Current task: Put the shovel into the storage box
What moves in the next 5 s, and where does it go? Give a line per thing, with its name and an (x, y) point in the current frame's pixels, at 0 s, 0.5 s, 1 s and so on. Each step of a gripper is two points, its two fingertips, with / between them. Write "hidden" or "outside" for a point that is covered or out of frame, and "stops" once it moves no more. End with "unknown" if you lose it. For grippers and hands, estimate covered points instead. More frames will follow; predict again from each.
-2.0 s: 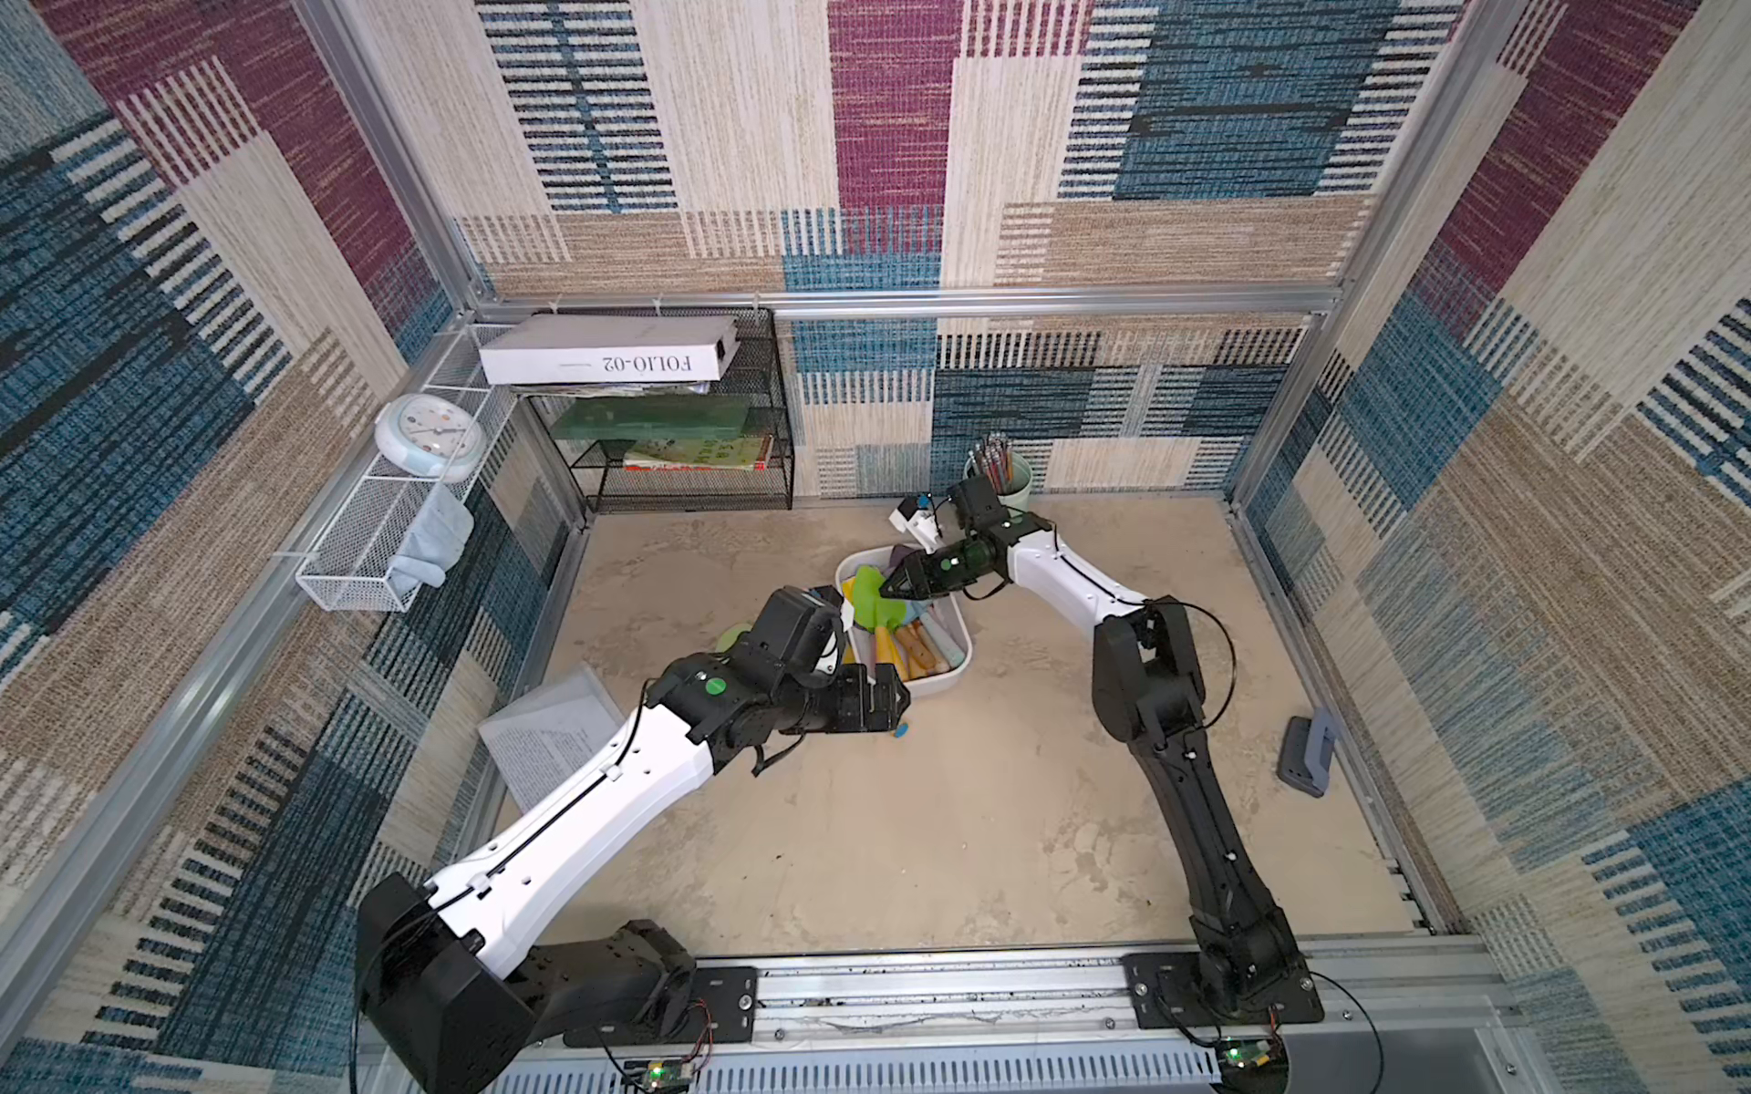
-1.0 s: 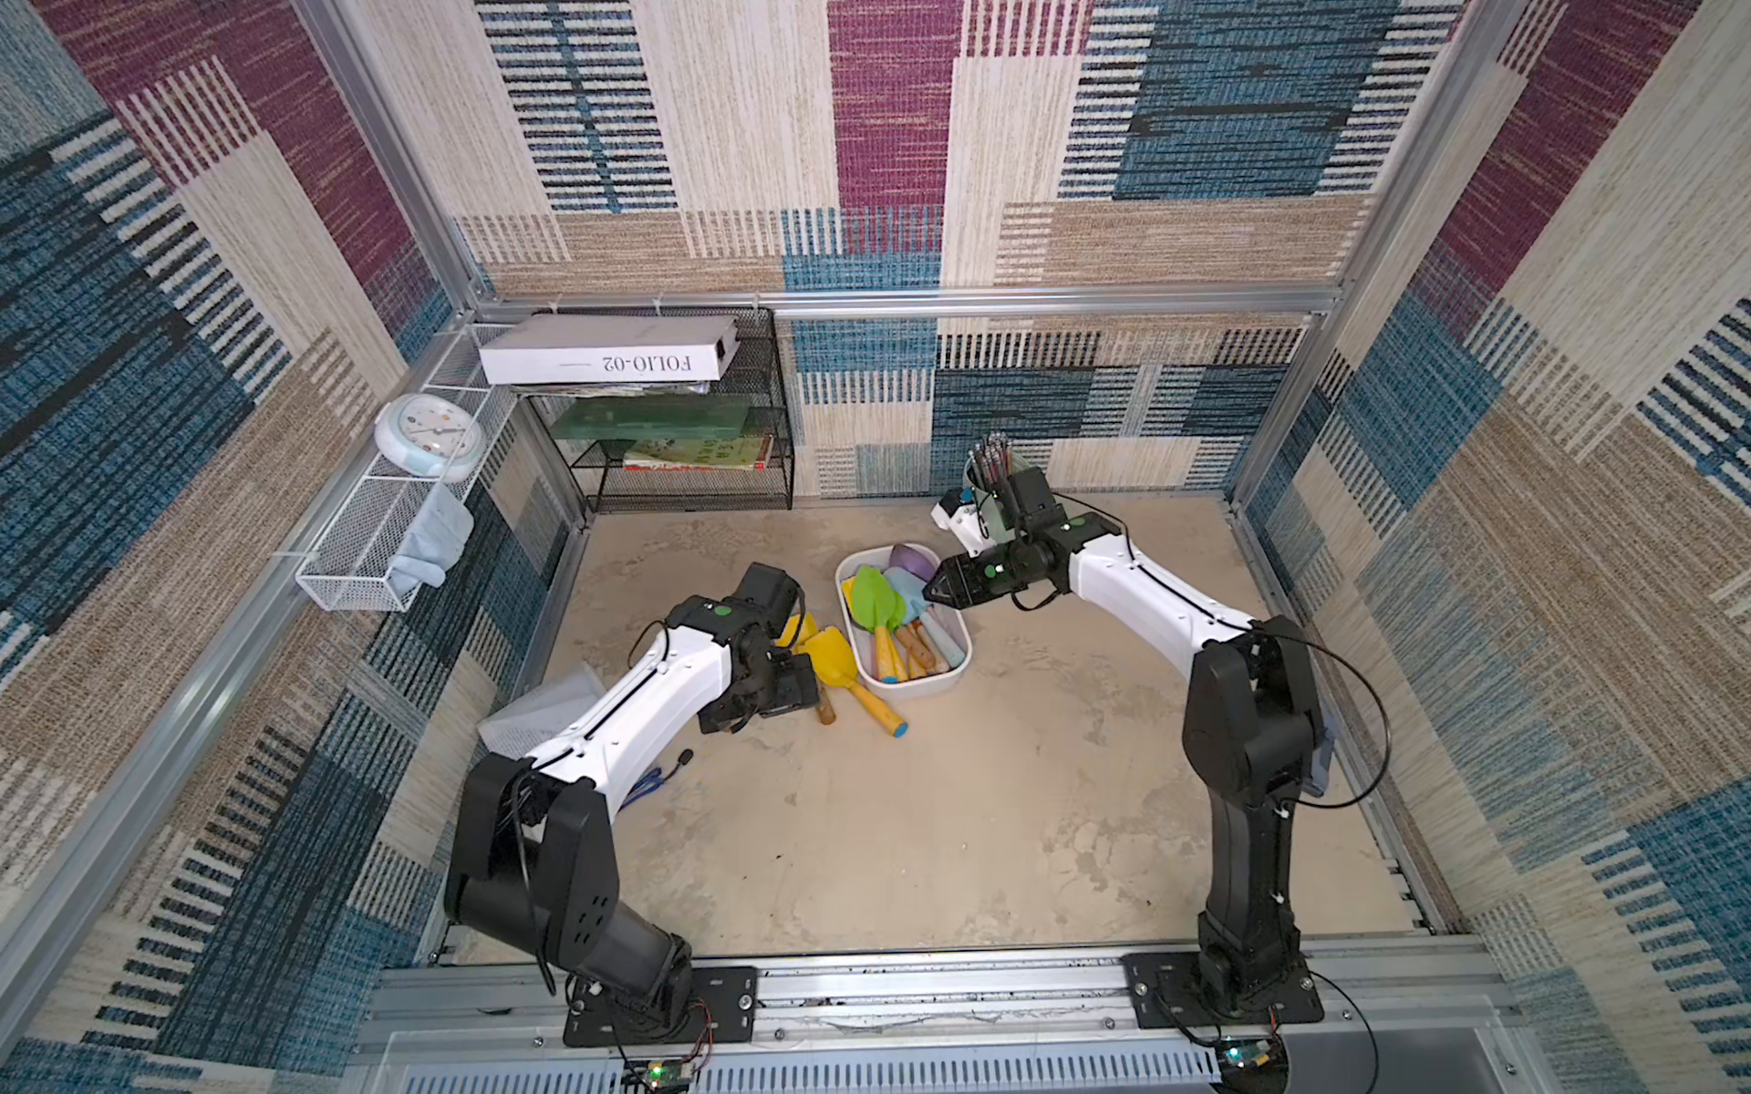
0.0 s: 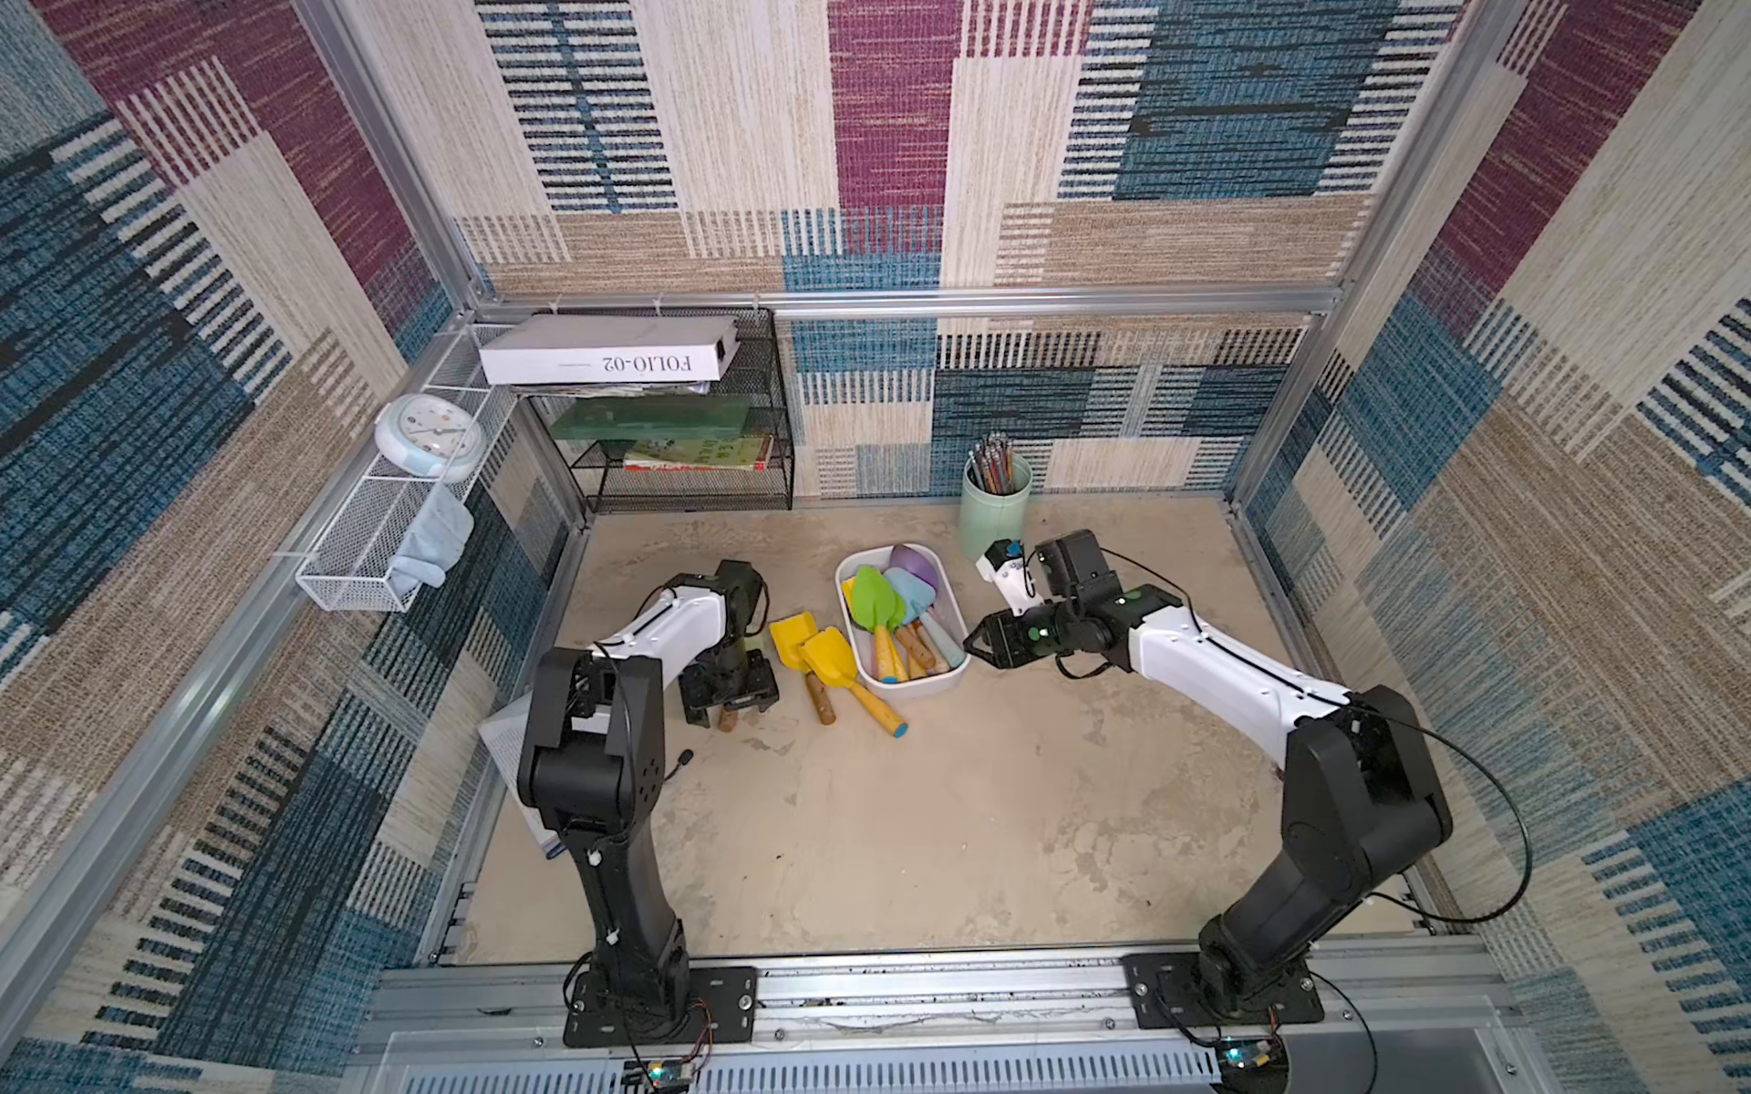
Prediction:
light green shovel with wooden handle: (731, 673) (736, 673) (780, 655) (823, 638) (867, 621) (875, 618) (879, 612) (883, 599) (896, 569) (911, 583) (913, 596)
robot's left gripper: (710, 724)/(762, 710) (734, 717)/(748, 714) (744, 696)/(760, 691) (817, 672)/(833, 668) (862, 672)/(878, 669) (871, 669)/(887, 666) (880, 665)/(896, 661) (861, 668)/(927, 651) (857, 667)/(923, 654) (847, 678)/(914, 668) (839, 676)/(907, 668)
robot's right gripper: (965, 646)/(983, 640) (972, 649)/(991, 643) (973, 642)/(990, 636) (942, 618)/(960, 612) (893, 601)/(912, 596) (887, 594)/(901, 593) (888, 589)/(892, 589) (888, 584)/(889, 584) (911, 537)/(912, 537) (922, 557)/(922, 557) (920, 571)/(921, 571)

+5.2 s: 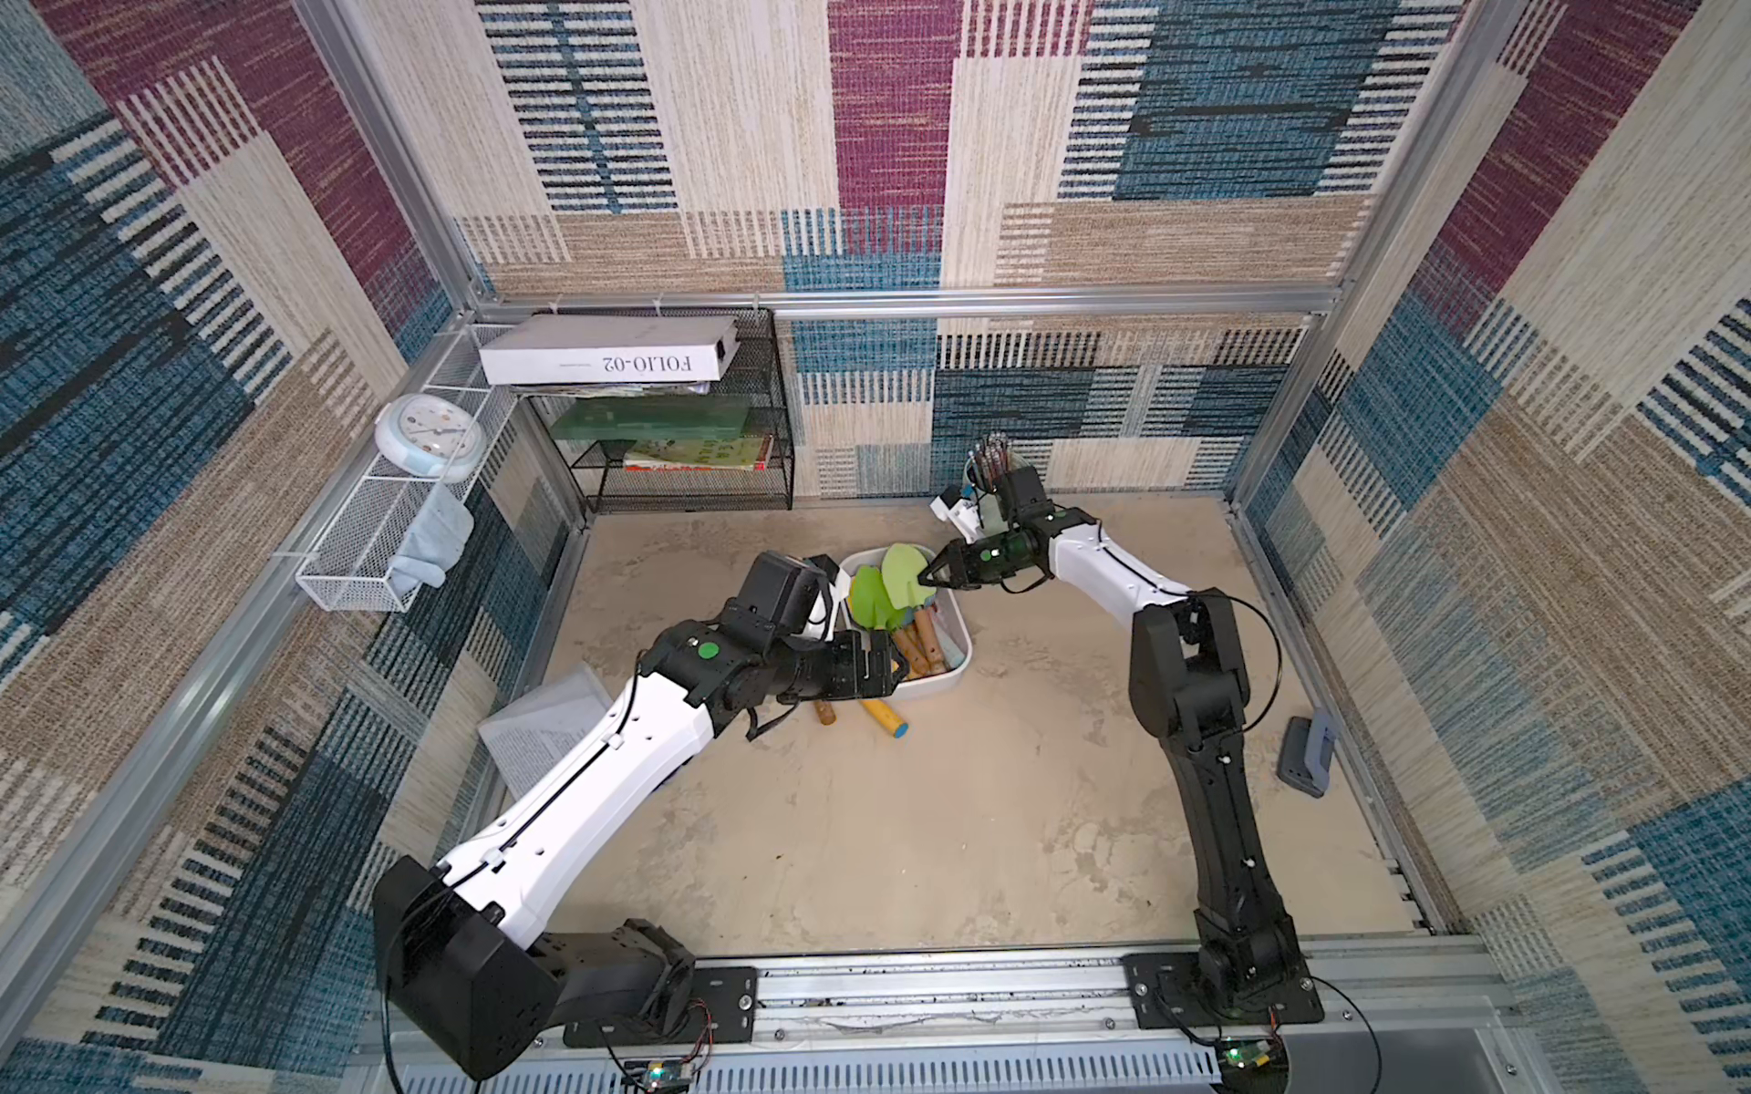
yellow shovel with blue-tipped handle: (856, 681) (856, 681) (856, 681) hidden hidden hidden hidden hidden hidden hidden (848, 643)
robot's left gripper: (839, 676)/(907, 668) (839, 677)/(907, 668) (839, 678)/(907, 670) (809, 720)/(877, 707) (845, 743)/(903, 726) (873, 747)/(928, 726) (860, 740)/(913, 718) (865, 735)/(905, 718) (868, 734)/(892, 724) (861, 732)/(879, 725) (843, 711)/(862, 705)
robot's right gripper: (921, 579)/(921, 579) (921, 590)/(926, 590) (923, 576)/(935, 576) (942, 566)/(956, 565) (960, 579)/(974, 577) (968, 593)/(982, 589) stops

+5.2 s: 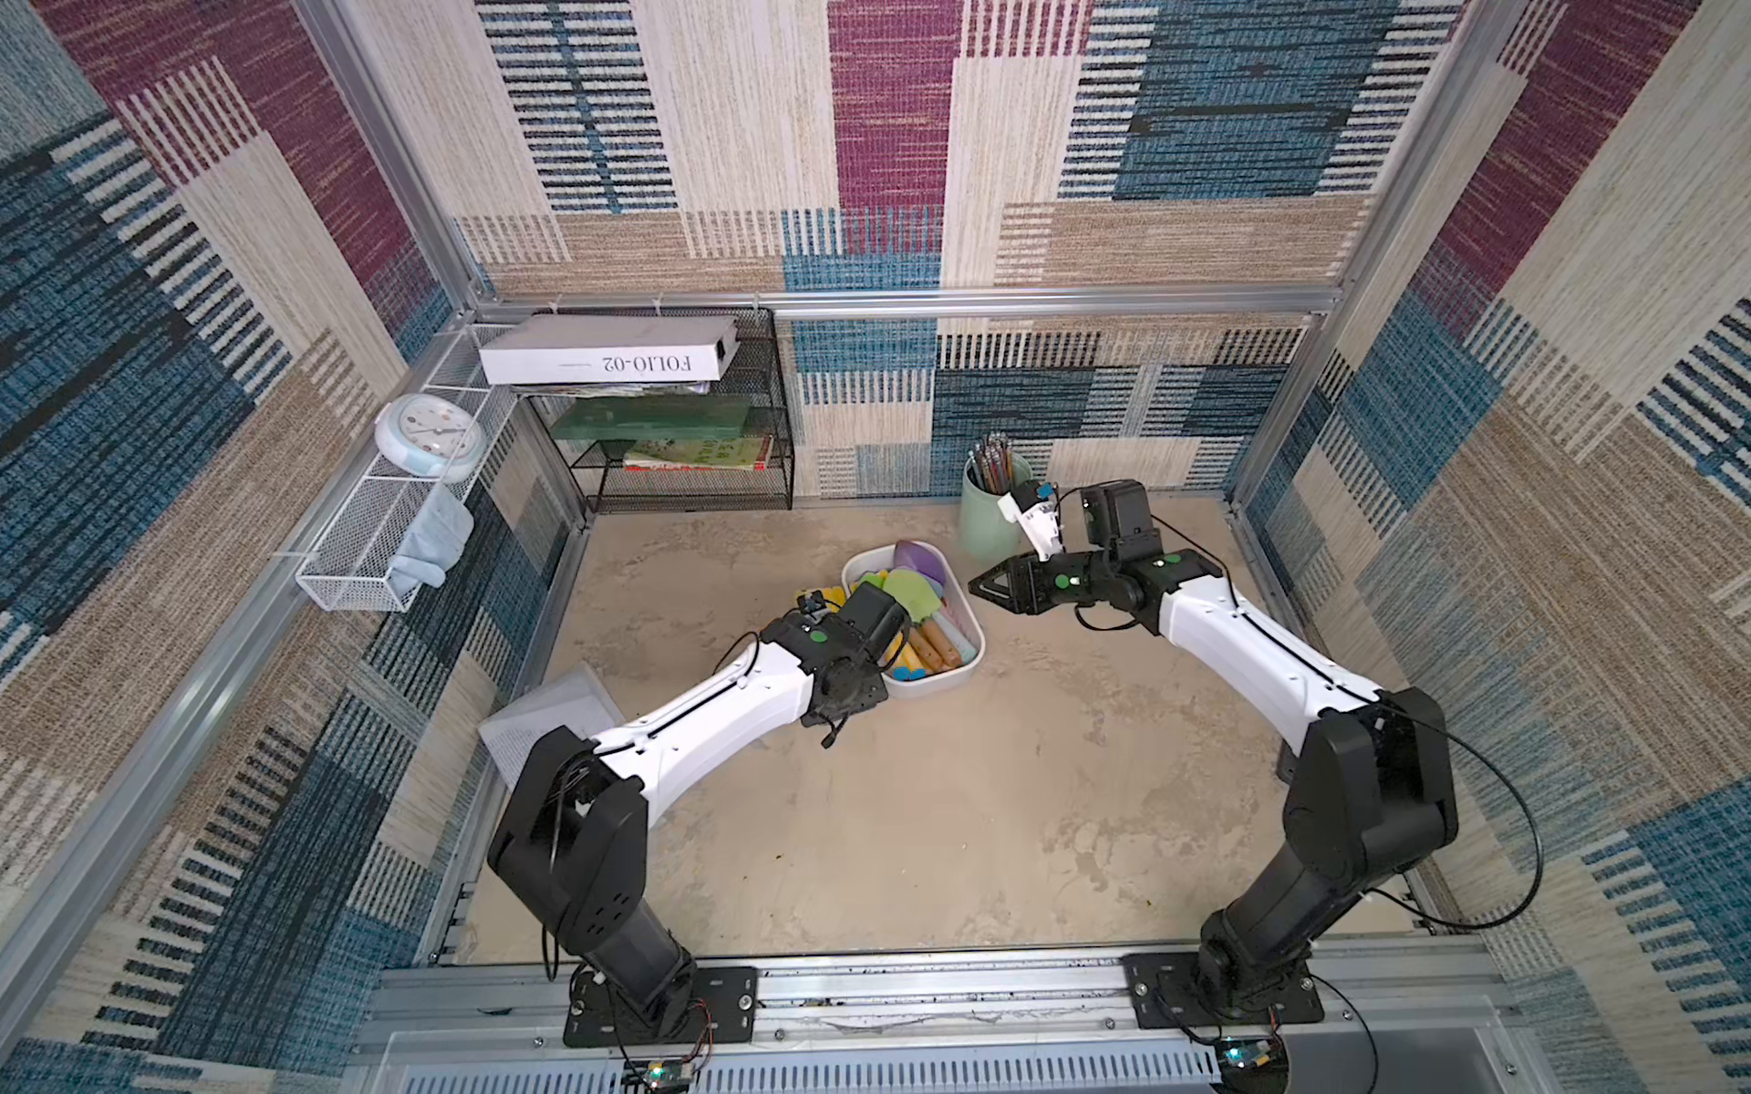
yellow shovel with blue-tipped handle: (848, 643) (881, 628) (897, 626) (897, 624) (897, 625) (899, 623) stops
robot's left gripper: (834, 698)/(853, 692) (872, 690)/(890, 685) (885, 689)/(904, 684) (889, 684)/(907, 679) (889, 681)/(907, 676) (868, 680)/(933, 664) (851, 668)/(920, 651) (826, 669)/(897, 653) stops
robot's right gripper: (970, 586)/(982, 582) (923, 583)/(943, 579) (915, 583)/(936, 582) (908, 587)/(921, 588) (904, 585)/(911, 586) (905, 584)/(906, 584) (900, 560)/(901, 560) (905, 559)/(906, 558) (903, 581)/(904, 581) stops

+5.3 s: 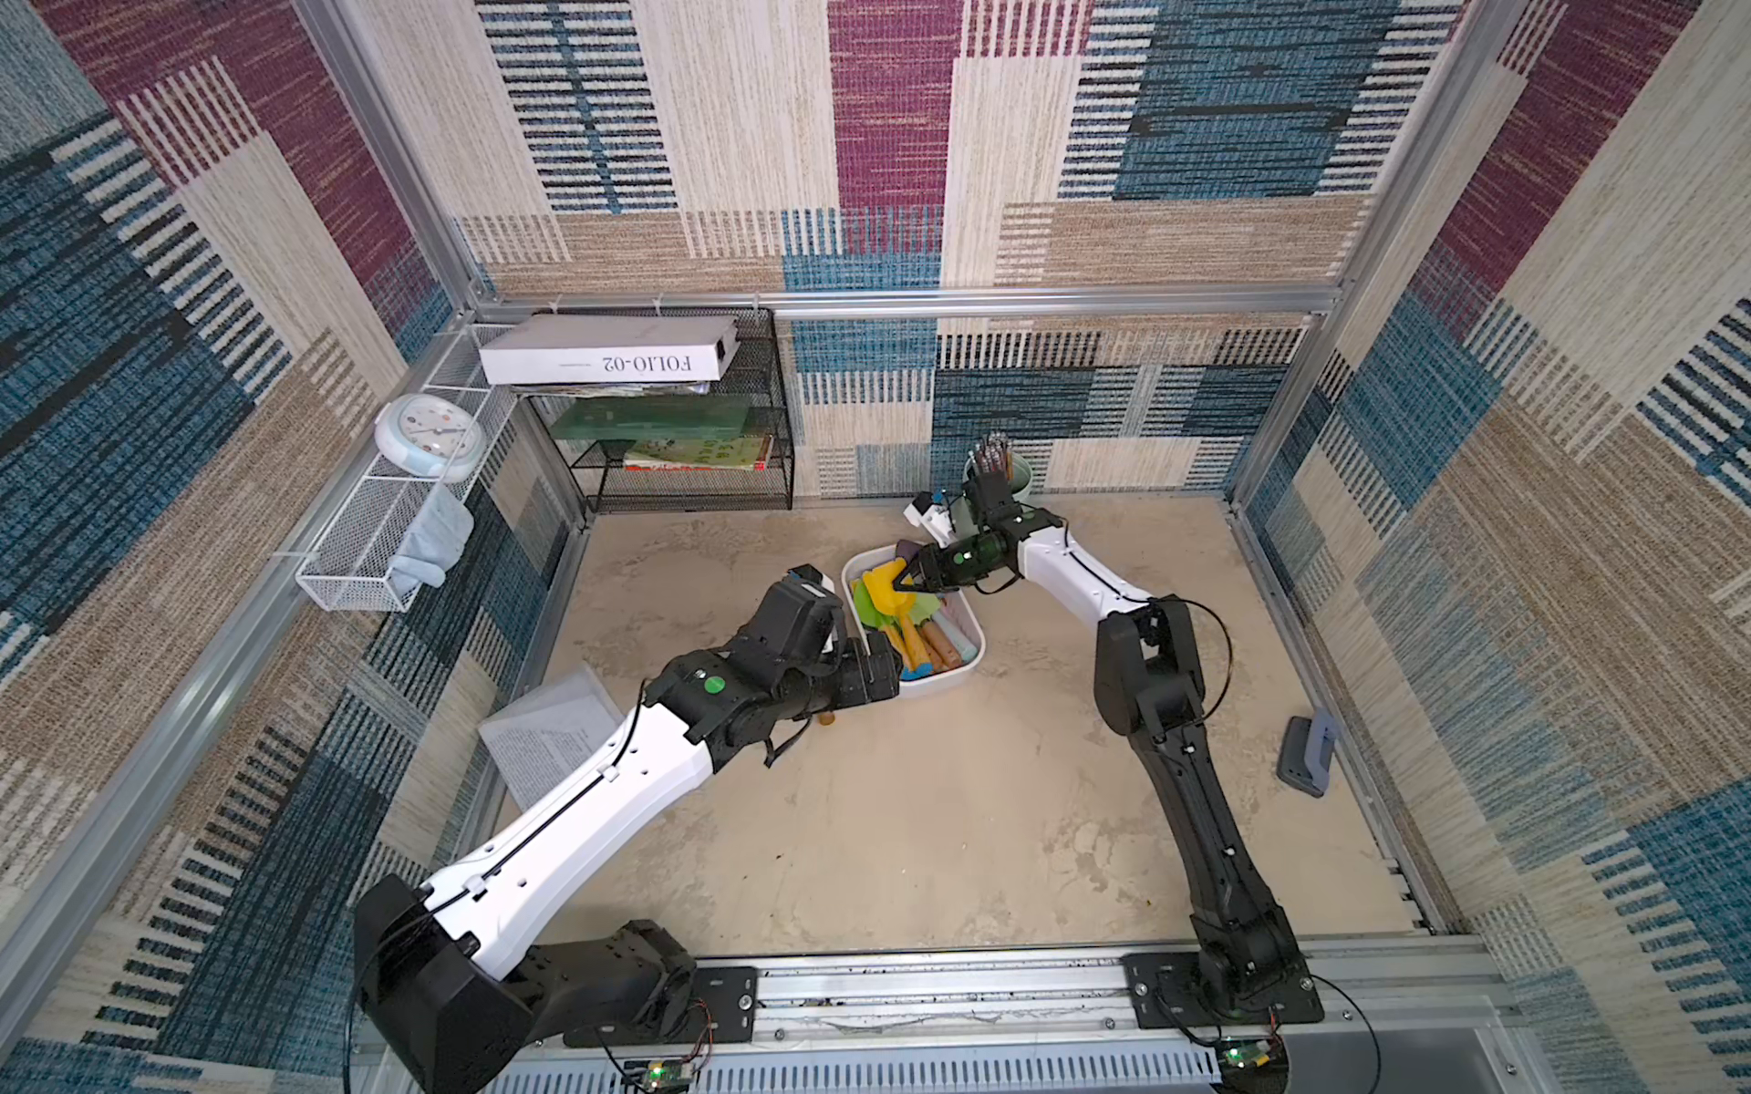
yellow shovel with wooden handle: (804, 667) hidden (804, 667) (804, 667) (804, 667) (811, 664) (831, 655) (868, 646) (897, 639) (903, 631) (903, 612)
robot's left gripper: (828, 678)/(899, 661) (820, 696)/(893, 677) (786, 721)/(856, 697) (795, 718)/(855, 696) (810, 712)/(844, 698) (815, 710)/(828, 705) (836, 686)/(850, 681) (880, 687)/(896, 684) (897, 687)/(912, 684) (899, 684)/(915, 681) (886, 680)/(951, 667)
robot's right gripper: (893, 585)/(901, 585) (898, 573)/(912, 571) (924, 577)/(941, 574) (947, 598)/(964, 593) (953, 617)/(969, 612) (952, 617)/(968, 613) (947, 607)/(962, 604) (922, 598)/(938, 595) (909, 600)/(923, 598) (910, 600)/(912, 600) (905, 587)/(906, 587)

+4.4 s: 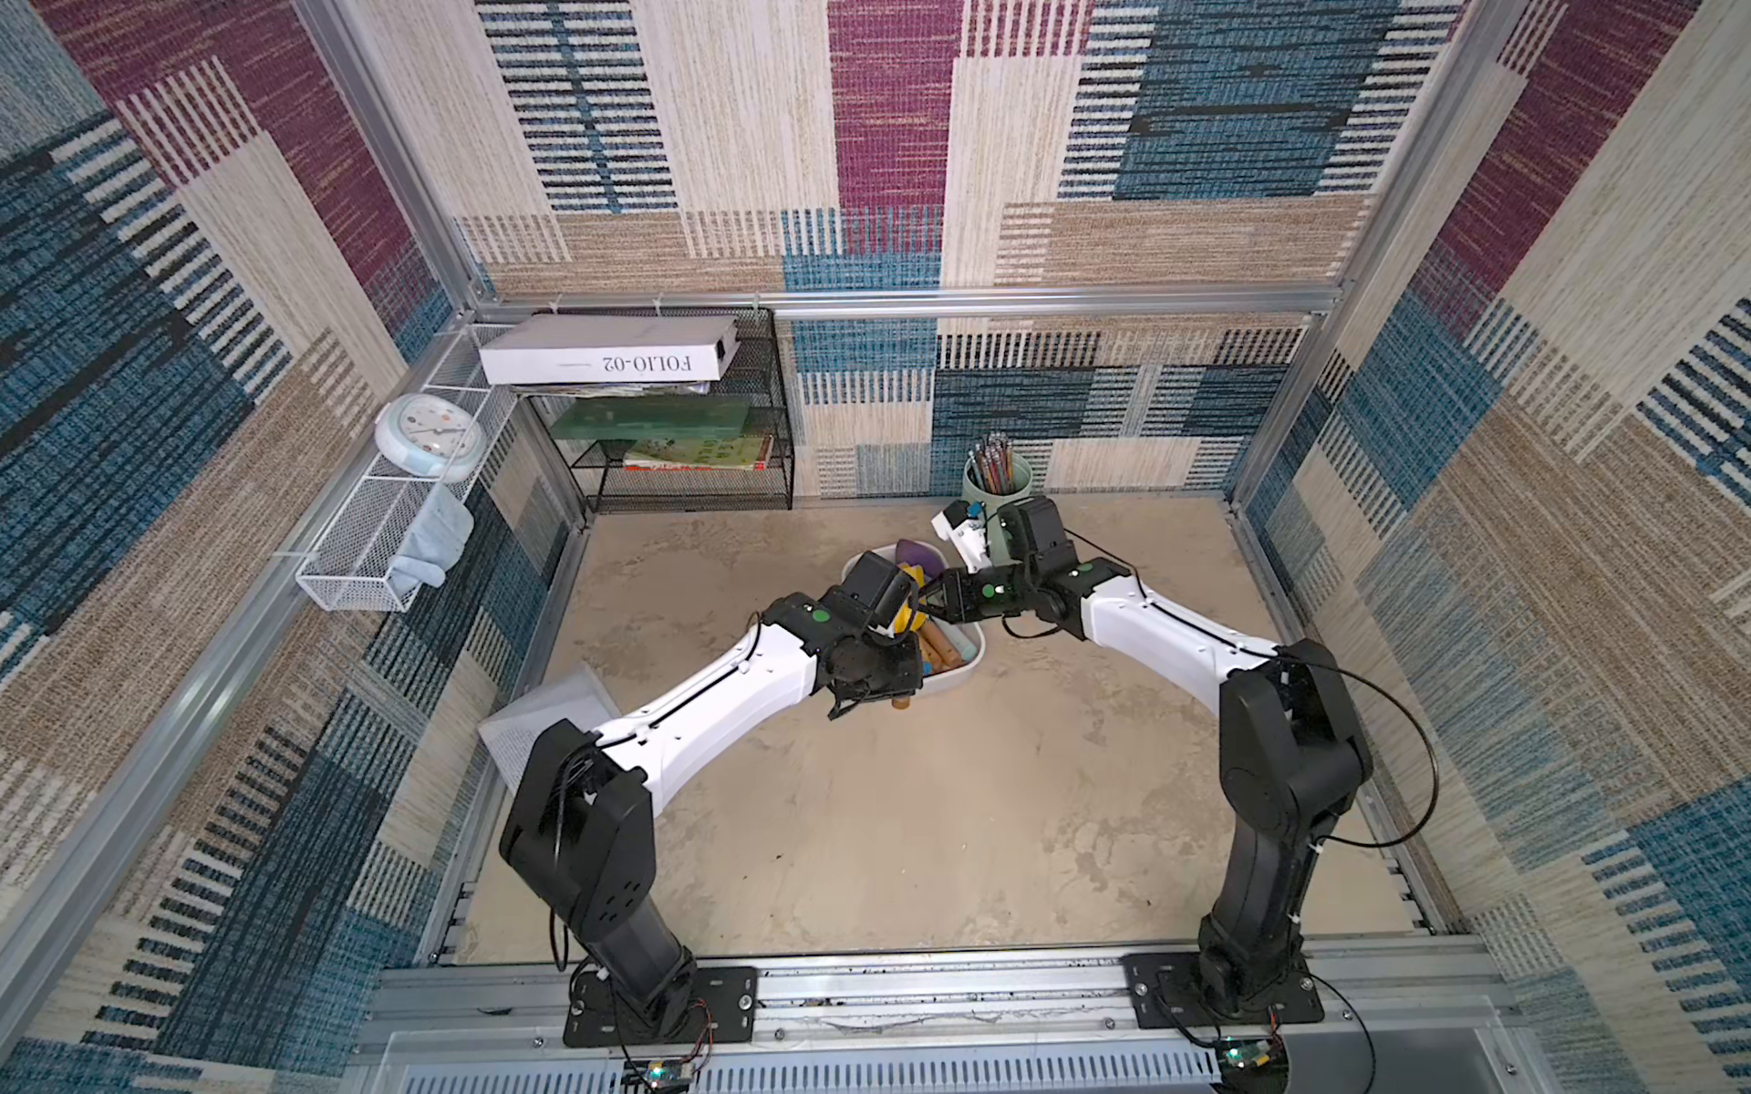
yellow shovel with wooden handle: (903, 635) (903, 616) (907, 593) (918, 591) (917, 600) (913, 606) stops
robot's left gripper: (900, 684)/(916, 682) (884, 681)/(949, 668) (876, 668)/(944, 656) (854, 666)/(924, 659) (853, 666)/(923, 660) (853, 666)/(923, 661) (838, 664)/(910, 659) (674, 651)/(742, 619) (568, 705)/(633, 657) (621, 711)/(687, 690) (658, 657)/(722, 650)
robot's right gripper: (910, 602)/(915, 601) (907, 594)/(908, 594) (917, 562)/(918, 562) (920, 561)/(921, 561) (920, 578)/(921, 578) (916, 586)/(925, 585) (924, 576)/(935, 575) (980, 594)/(995, 589) (1117, 645)/(1139, 643) (1171, 665)/(1193, 668) (1181, 662)/(1201, 664)

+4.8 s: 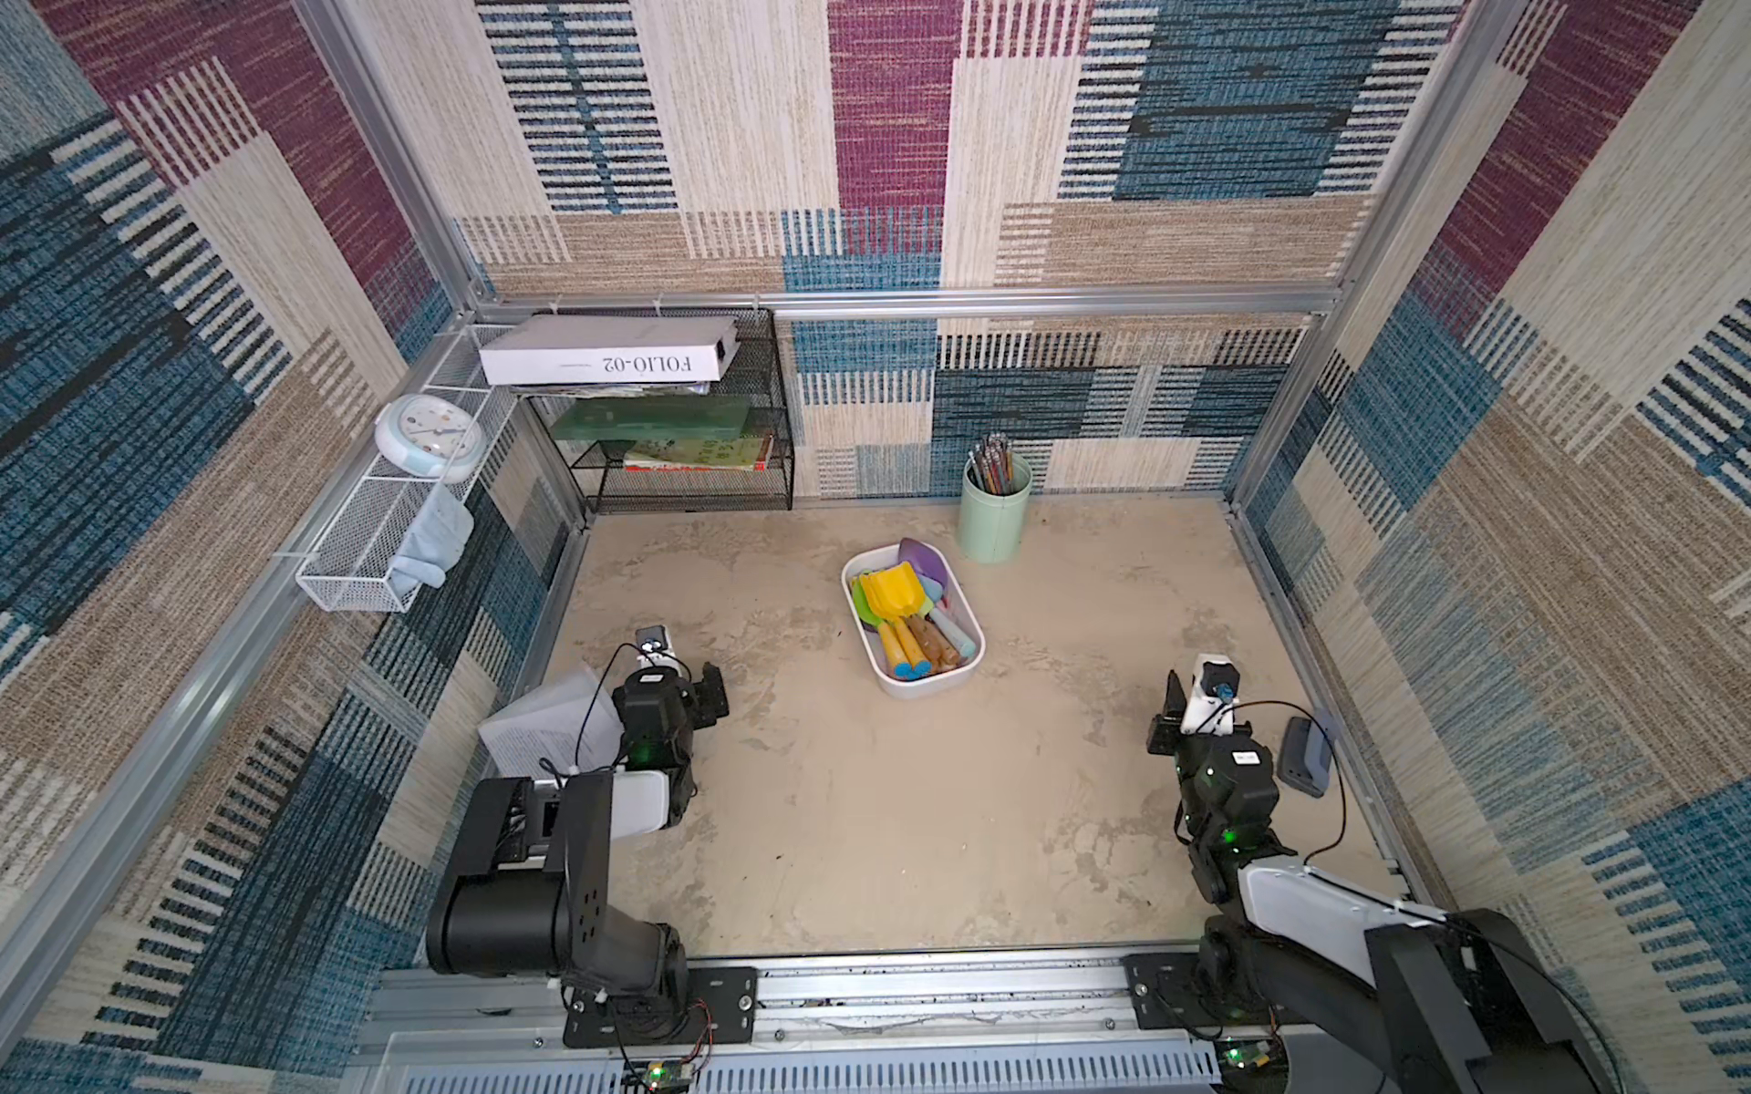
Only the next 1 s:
robot's right gripper: (1177, 673)/(1199, 675) (1164, 636)/(1199, 638) (1138, 640)/(1208, 641)

